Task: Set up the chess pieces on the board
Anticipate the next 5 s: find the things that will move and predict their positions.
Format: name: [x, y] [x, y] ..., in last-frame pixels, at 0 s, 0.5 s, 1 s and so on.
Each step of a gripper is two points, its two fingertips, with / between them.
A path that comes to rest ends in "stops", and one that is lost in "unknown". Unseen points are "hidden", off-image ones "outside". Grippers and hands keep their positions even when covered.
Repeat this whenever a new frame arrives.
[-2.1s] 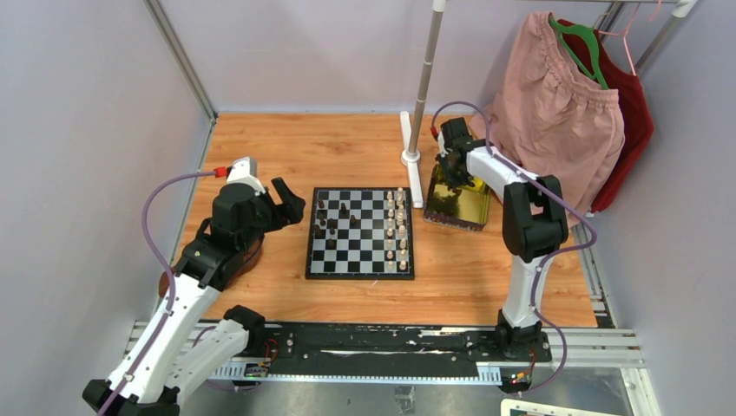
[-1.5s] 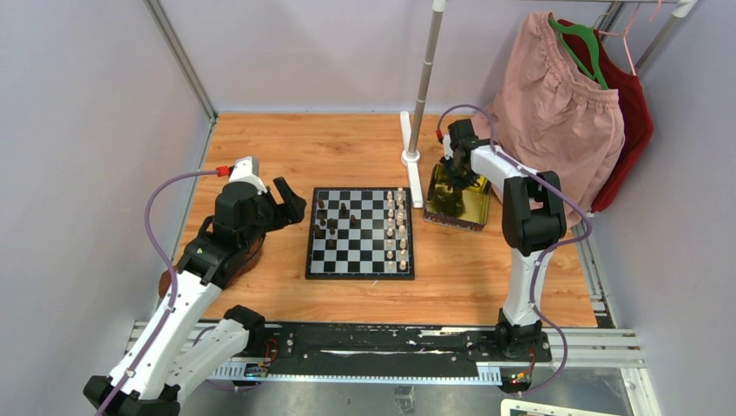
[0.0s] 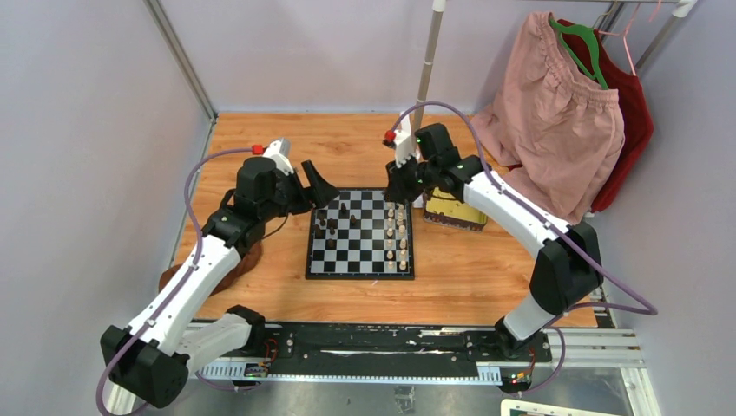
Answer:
dark chess pawn: hidden [351, 211] [348, 206] [346, 203] [344, 202] [341, 203] [339, 205] [337, 205] stops
right gripper: [389, 198]/[393, 201] [358, 208]/[362, 213] [349, 204]/[352, 209] [347, 200]/[350, 205] [345, 200]/[348, 205] [343, 202]/[346, 207] [340, 203]/[344, 208] [338, 203]/[341, 208] stops

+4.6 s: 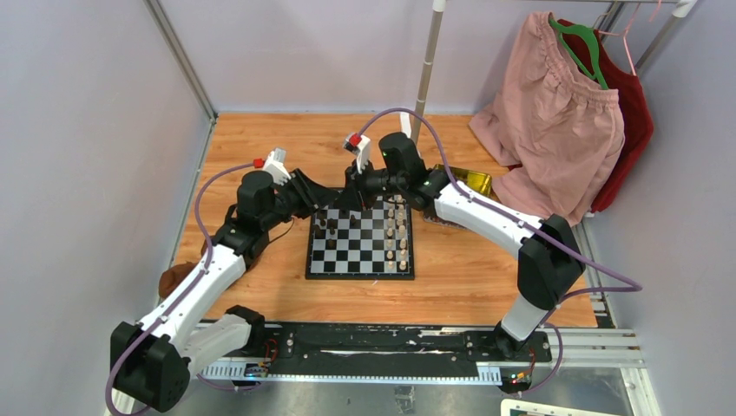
left gripper: [297, 170]/[335, 197] [296, 170]/[333, 198] [296, 171]/[333, 199] [309, 182]/[333, 199] [323, 194]/[331, 200] [327, 190]/[329, 194] [329, 185]/[333, 188] [331, 191]/[336, 191] [330, 195]/[336, 195] stops
right gripper: [335, 202]/[337, 207] [333, 201]/[336, 206] [332, 202]/[336, 207] [333, 202]/[339, 207] [333, 201]/[343, 208] [340, 197]/[351, 206] [349, 197]/[362, 206] [355, 193]/[369, 204] [359, 191]/[374, 201] stops

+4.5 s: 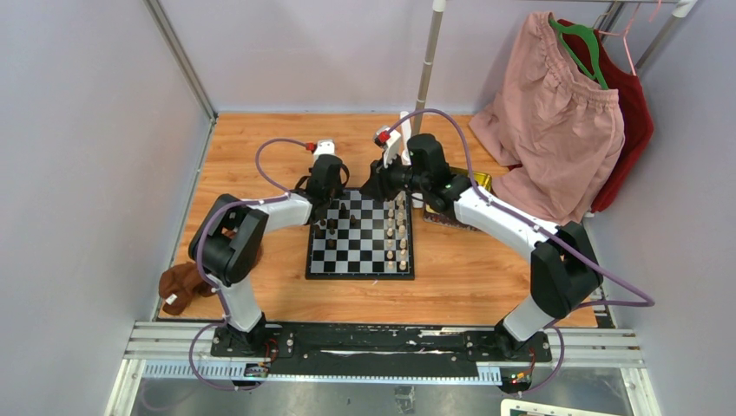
left gripper: [330, 197]/[336, 197] [330, 198]/[337, 198] [330, 200]/[340, 200] [329, 194]/[342, 193] [323, 190]/[334, 190] [316, 201]/[324, 199] [313, 208]/[320, 205] [315, 207]/[322, 205] [316, 206]/[322, 204] [316, 202]/[322, 201] [317, 199]/[323, 198]

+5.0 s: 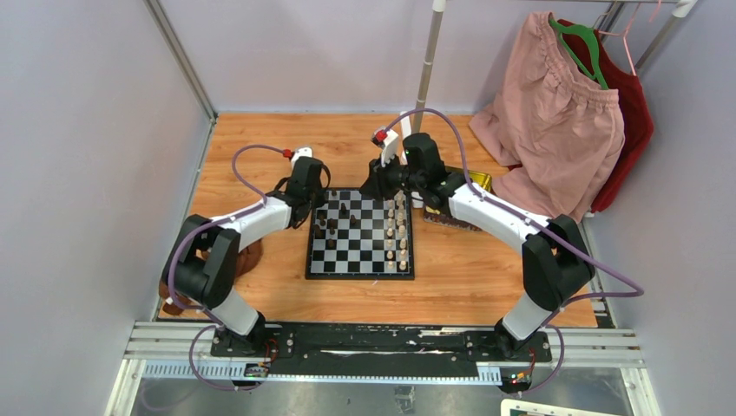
left gripper: [317, 199]/[323, 198] [319, 198]/[325, 197] [319, 198]/[327, 197] [319, 199]/[329, 197] [319, 199]/[330, 197] [319, 199]/[331, 197] [336, 203]/[348, 202] [340, 207]/[350, 207] stops
right gripper: [360, 188]/[375, 199] [360, 188]/[375, 199] [361, 188]/[375, 199] [365, 187]/[378, 196] [371, 184]/[382, 193] [377, 182]/[386, 190] [404, 180]/[412, 185] [413, 179]/[421, 184] stops

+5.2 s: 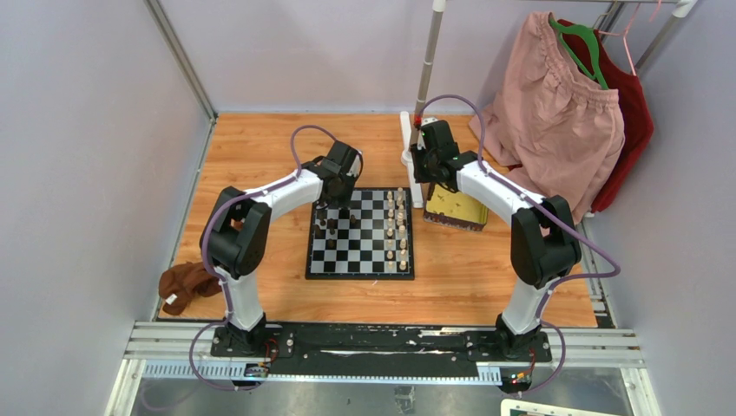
left gripper: [342, 208]/[347, 208] [338, 205]/[344, 205] [333, 203]/[339, 203] [330, 202]/[336, 202] [329, 202]/[336, 202] [333, 202]/[344, 202] [341, 210]/[352, 211] [346, 221]/[356, 221] [349, 221]/[357, 221] [349, 219]/[357, 219] [346, 217]/[353, 217]

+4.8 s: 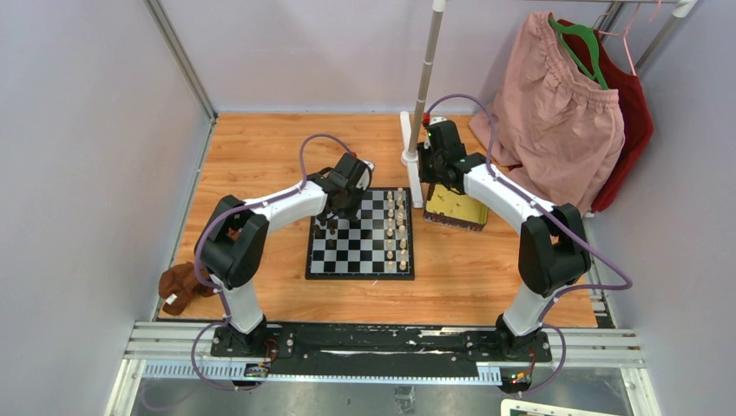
dark chess pawn: [354, 221] [346, 218] [338, 214] stops
left gripper: [350, 218]/[357, 218] [342, 215]/[349, 215] [334, 212]/[341, 212] [329, 211]/[336, 211] [328, 211]/[337, 211] [329, 207]/[341, 207] [328, 198]/[342, 198] [330, 201]/[343, 200] [331, 203]/[345, 202] [330, 206]/[344, 206] [333, 207]/[348, 207]
right gripper: [420, 180]/[429, 185] [420, 180]/[429, 185] [420, 180]/[429, 185] [420, 180]/[429, 185] [420, 180]/[429, 185] [430, 180]/[440, 185] [447, 182]/[458, 183] [447, 186]/[458, 186] stops

